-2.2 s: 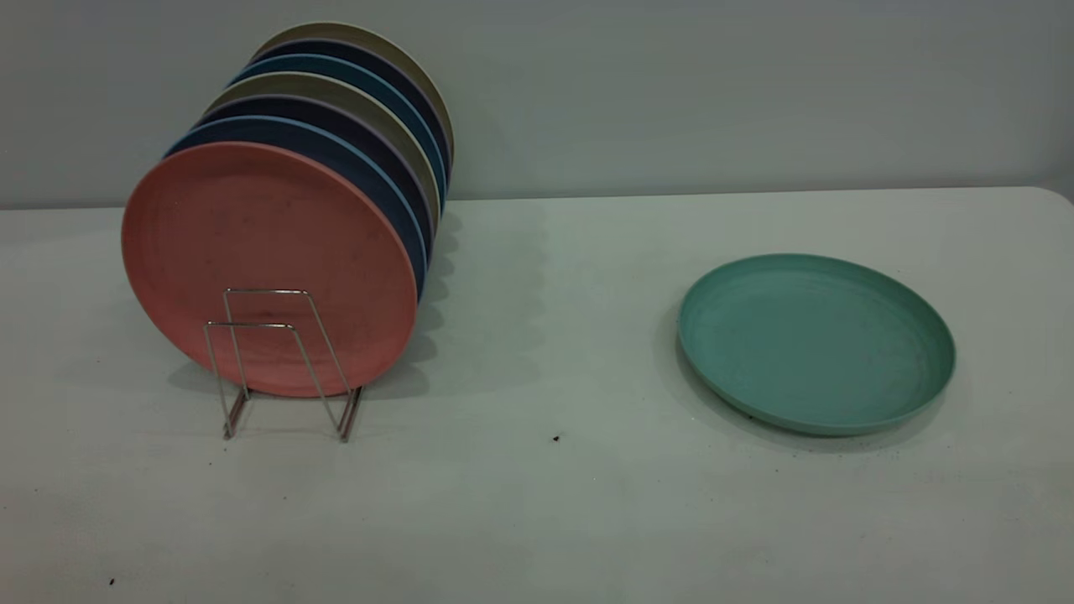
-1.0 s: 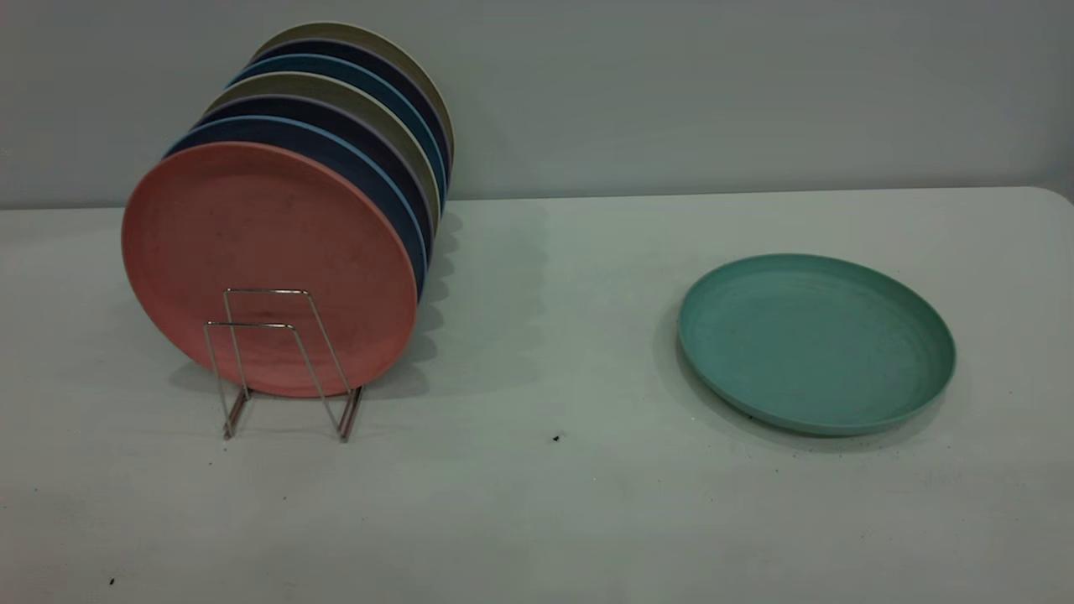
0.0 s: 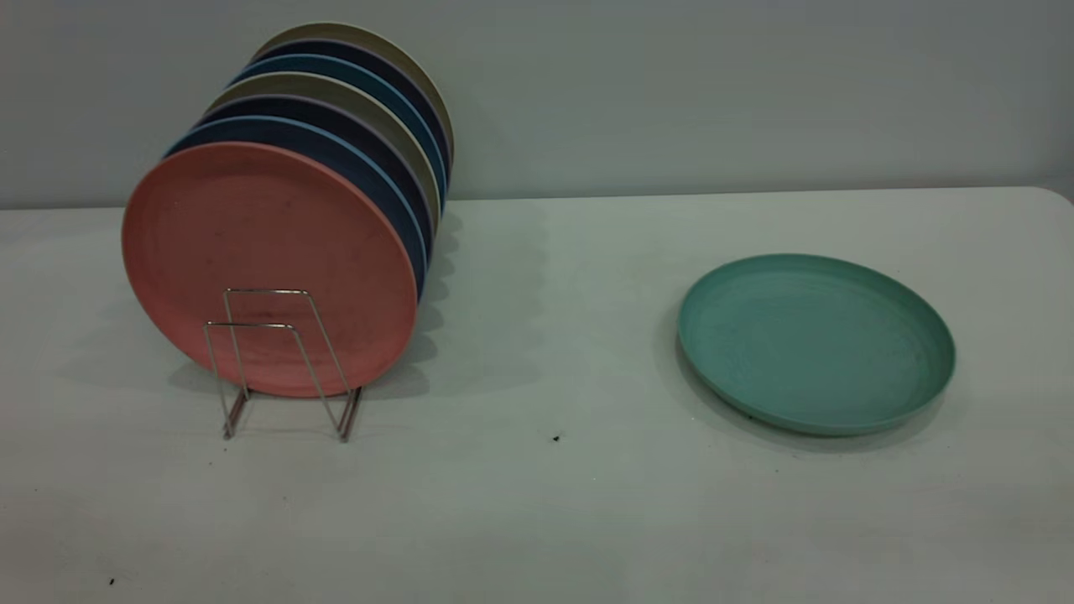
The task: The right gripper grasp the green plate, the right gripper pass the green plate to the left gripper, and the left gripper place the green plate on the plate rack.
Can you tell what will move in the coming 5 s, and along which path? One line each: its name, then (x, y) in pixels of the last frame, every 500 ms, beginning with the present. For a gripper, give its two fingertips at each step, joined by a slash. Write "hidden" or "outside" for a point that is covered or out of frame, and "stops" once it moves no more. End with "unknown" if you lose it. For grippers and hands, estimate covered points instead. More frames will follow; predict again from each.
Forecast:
green plate: (816, 342) (816, 342) (816, 342) (816, 342) (816, 342) (816, 342) (774, 351) (711, 355) (658, 317) (567, 273) (428, 221)
robot's left gripper: outside outside (12, 58)/(82, 51) (327, 162)/(385, 166) (407, 234)/(466, 235) (412, 235)/(472, 234) (412, 235)/(472, 233) (429, 250)/(489, 244) (490, 287)/(549, 277) (527, 273)/(537, 271) (470, 236)/(479, 237)
robot's right gripper: outside outside (977, 193)/(1051, 203) (930, 249)/(990, 270) (961, 306)/(1009, 336) (927, 332)/(963, 360) (861, 351)/(883, 366) (800, 351)/(801, 351) (730, 312)/(731, 313) (727, 273)/(732, 279) outside

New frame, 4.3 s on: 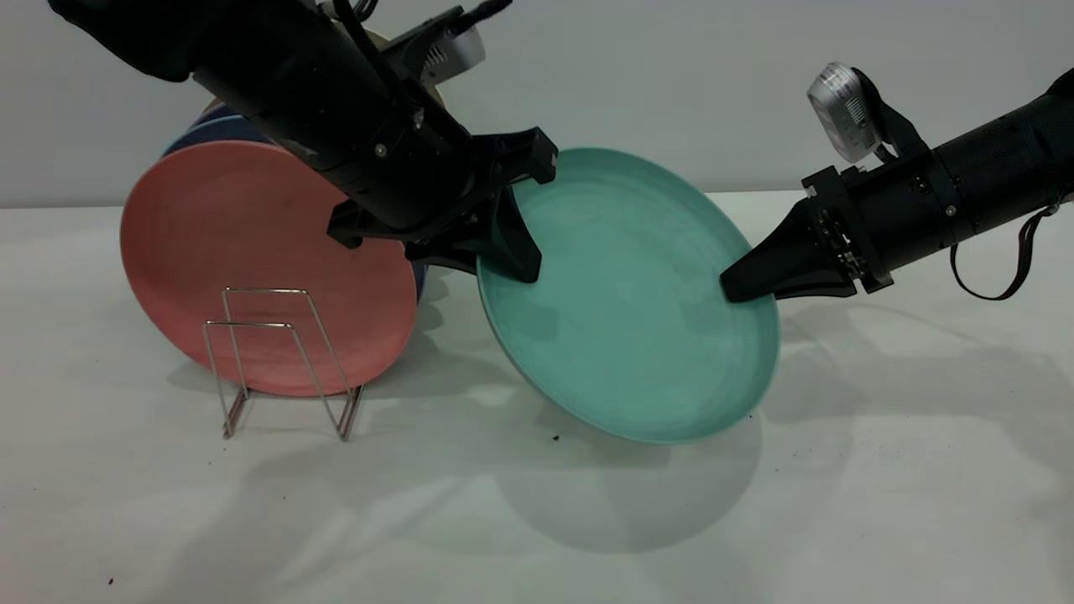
green plate: (628, 295) (489, 244) (351, 193) (212, 141) (191, 116) (186, 151) (180, 167) (178, 159) (183, 173) (180, 143) (188, 153)
robot's left gripper: (526, 277)/(538, 274) (518, 258)/(527, 258) (332, 135)/(338, 139) (167, 16)/(166, 27) outside/(166, 3) (148, 32)/(145, 43) (172, 84)/(168, 95) outside/(133, 6) (159, 38)/(156, 50) (162, 35)/(159, 47) (165, 25)/(162, 37)
robot's right gripper: (727, 290)/(728, 290) (751, 110)/(772, 142) outside outside outside outside outside outside outside stops

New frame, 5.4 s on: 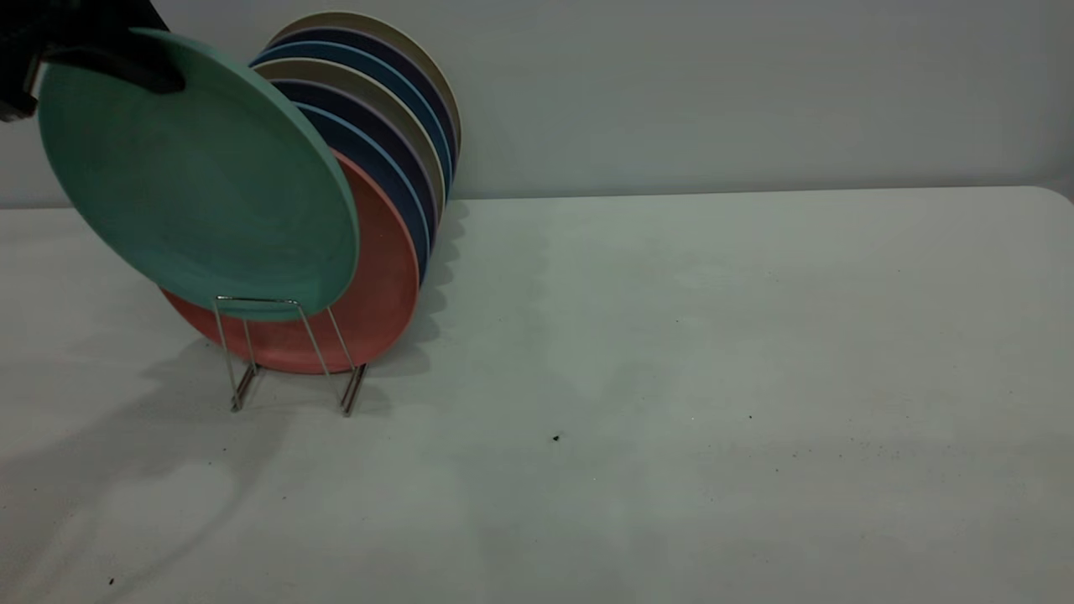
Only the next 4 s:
green plate: (200, 174) (216, 213) (240, 282) (250, 282) stops
robot's left gripper: (181, 66)/(178, 78) (197, 110)/(193, 128) (190, 75)/(187, 126) outside outside outside outside outside outside

